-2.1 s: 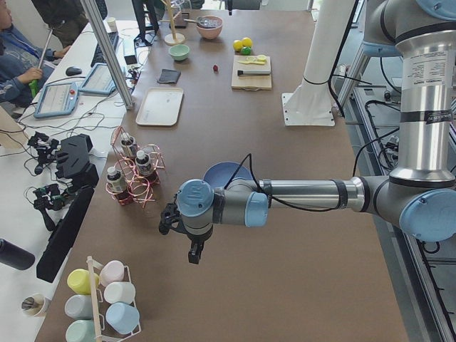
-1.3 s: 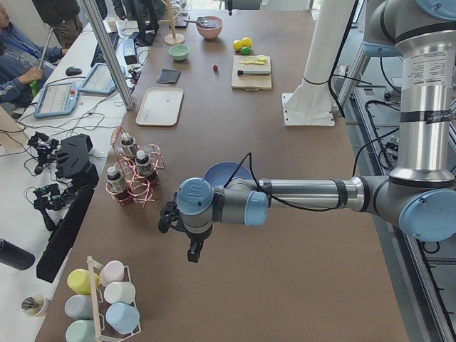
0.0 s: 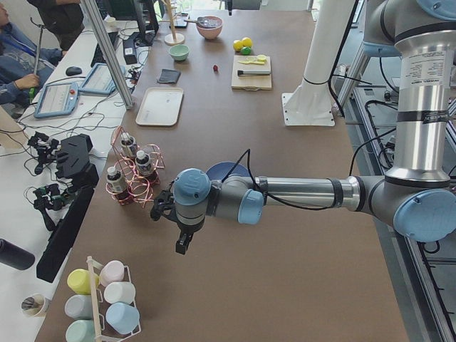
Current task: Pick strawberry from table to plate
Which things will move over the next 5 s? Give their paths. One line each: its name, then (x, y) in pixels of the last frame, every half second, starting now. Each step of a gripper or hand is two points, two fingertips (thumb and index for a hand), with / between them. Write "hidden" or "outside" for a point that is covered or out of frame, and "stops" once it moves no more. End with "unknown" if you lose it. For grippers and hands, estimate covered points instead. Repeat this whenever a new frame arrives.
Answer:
blue plate: (228, 181) (228, 181) (228, 181) (228, 181) (228, 181) (228, 181) (228, 180) (229, 179) (223, 162) (216, 139) (209, 118)
hand on the left: (36, 75)/(39, 78) (35, 75)/(38, 78) (34, 74)/(38, 77) (33, 72)/(36, 74) (28, 58)/(32, 61) (25, 55)/(28, 58) (22, 59)/(26, 62) (19, 55)/(24, 59) (20, 57)/(25, 61) (21, 62)/(27, 65) (24, 66)/(30, 69)
robot's left gripper: (184, 248)/(195, 223) (175, 238)/(189, 215) (173, 220)/(187, 199) (188, 218)/(198, 197) (207, 213)/(213, 193) (215, 206)/(220, 187) (218, 207)/(222, 194) (221, 204)/(222, 199) (216, 192)/(216, 191) (201, 161)/(201, 160) (205, 133)/(205, 133)
robot's right gripper: (230, 14)/(230, 8) (224, 12)/(223, 6) (216, 14)/(215, 8) (215, 22)/(214, 15) stops

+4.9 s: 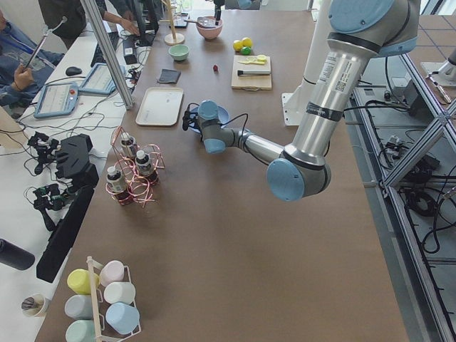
blue plate: (209, 119) (212, 113) (215, 108) stops
red strawberry: (215, 68) (215, 68) (215, 68) (215, 68) (215, 68) (215, 68) (215, 68) (215, 68) (215, 68) (215, 68) (215, 78)
hand on the left: (23, 66)/(29, 69) (31, 67)/(36, 71) (39, 69)/(43, 74) (43, 70)/(47, 75) stops
robot's left gripper: (203, 137)/(203, 136) (213, 122)/(213, 121) (213, 120)/(213, 117) (206, 130)/(208, 117) (192, 156)/(198, 140) (177, 202)/(189, 183) (181, 239)/(193, 216) (188, 246)/(199, 222) stops
robot's right gripper: (216, 24)/(216, 17) (216, 24)/(215, 17) (215, 23)/(215, 17) (212, 27)/(212, 20) (208, 42)/(210, 36) (209, 56)/(211, 49) (212, 66)/(215, 59) (214, 70)/(216, 63) (214, 71)/(216, 65) (214, 69)/(214, 67) (209, 73)/(211, 71)

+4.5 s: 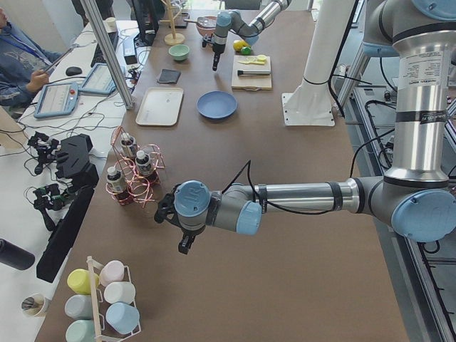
red strawberry: (215, 68) (215, 78) (214, 89) (216, 96) (217, 103) stops
robot's right gripper: (214, 69)/(214, 67) (209, 73)/(211, 71) (213, 90)/(215, 88) (216, 102)/(218, 100) (216, 104)/(218, 101) (215, 104)/(217, 101) (214, 104)/(217, 102) (213, 106)/(217, 101) (208, 98)/(214, 92) (199, 74)/(205, 67) (200, 46)/(203, 38)

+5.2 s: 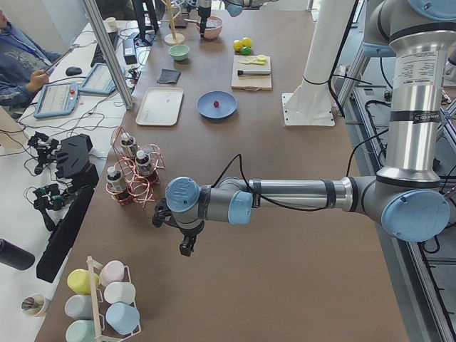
hand on the right: outside outside outside outside (24, 16)/(28, 13) (16, 12)/(17, 8) (5, 7)/(3, 3) (9, 10)/(5, 5) (17, 16)/(13, 10) (32, 32)/(33, 27) (46, 46)/(50, 42)
robot's left gripper: (191, 250)/(200, 225) (191, 248)/(201, 224) (192, 249)/(203, 225) (194, 251)/(204, 227) (194, 251)/(205, 228) (196, 253)/(207, 229) (199, 255)/(209, 231) stops
robot's right gripper: (202, 36)/(204, 27) (213, 15)/(212, 6) (227, 8)/(225, 1) (234, 9)/(232, 2) stops

